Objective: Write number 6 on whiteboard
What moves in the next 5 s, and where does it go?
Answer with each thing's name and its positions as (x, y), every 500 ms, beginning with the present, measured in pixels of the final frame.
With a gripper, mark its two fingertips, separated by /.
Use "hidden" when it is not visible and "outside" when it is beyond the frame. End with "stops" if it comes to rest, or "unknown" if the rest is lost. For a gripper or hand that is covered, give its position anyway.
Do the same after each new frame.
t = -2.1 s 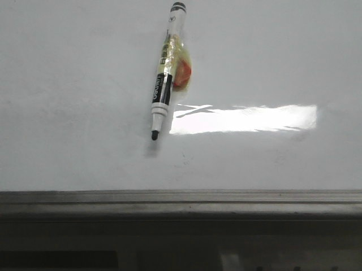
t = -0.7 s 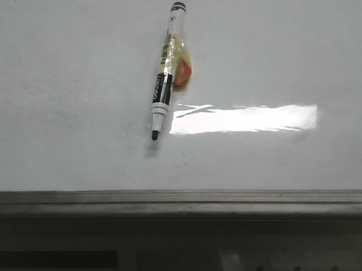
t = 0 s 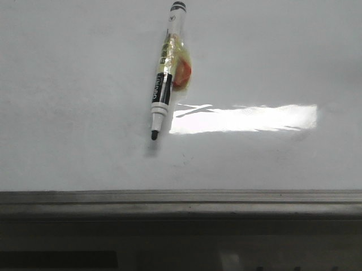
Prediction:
black and white marker with taped red magnet: (168, 71) (168, 71) (168, 71) (168, 71) (186, 62) (215, 46) (239, 34) (241, 34) (252, 22) (311, 5) (289, 5)
left gripper: outside (14, 33)/(0, 45) (125, 59)/(90, 74) (165, 84)/(129, 99) (185, 79)/(154, 92) (209, 56)/(183, 64) (228, 37)/(207, 43) (230, 34)/(209, 41) (227, 21)/(206, 27) outside outside

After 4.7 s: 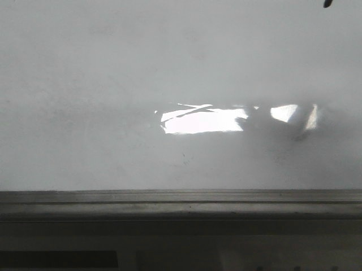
black and white marker with taped red magnet: (328, 3) (262, 6) hidden hidden (281, 10) (267, 7) (254, 5) (248, 3) (269, 9) (276, 9) (263, 10)

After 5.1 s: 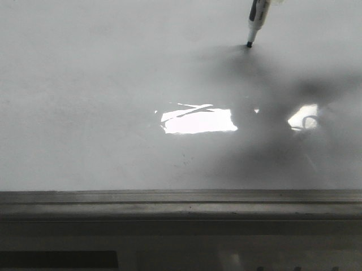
black and white marker with taped red magnet: (260, 10) (244, 24) (240, 63) (234, 53) (229, 43) hidden (244, 25) (260, 34) (277, 21) (271, 12) (261, 13)
left gripper: outside outside outside outside outside outside outside (226, 17)/(204, 31) (294, 78)/(249, 88) (303, 72)/(253, 84) (296, 67)/(247, 79)
right gripper: outside outside (218, 24)/(262, 37) (212, 16)/(254, 25) (205, 9)/(246, 13) outside outside outside outside outside outside

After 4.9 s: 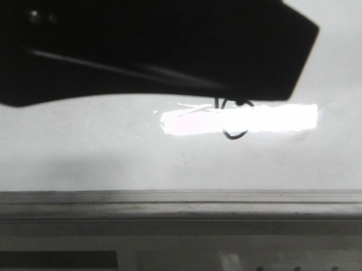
black and white marker with taped red magnet: (266, 11) (242, 17) (171, 27) (136, 48) (146, 66) (145, 68) (139, 54) (148, 55) (155, 58) (164, 78) (166, 82)
left gripper: (302, 63)/(252, 76) (271, 81)/(227, 88) (192, 94)/(160, 101) (152, 111)/(128, 118) (163, 123)/(140, 132) (166, 123)/(144, 134) (158, 110)/(138, 119) (164, 110)/(142, 118) (169, 112)/(147, 119) (176, 111)/(143, 118) outside

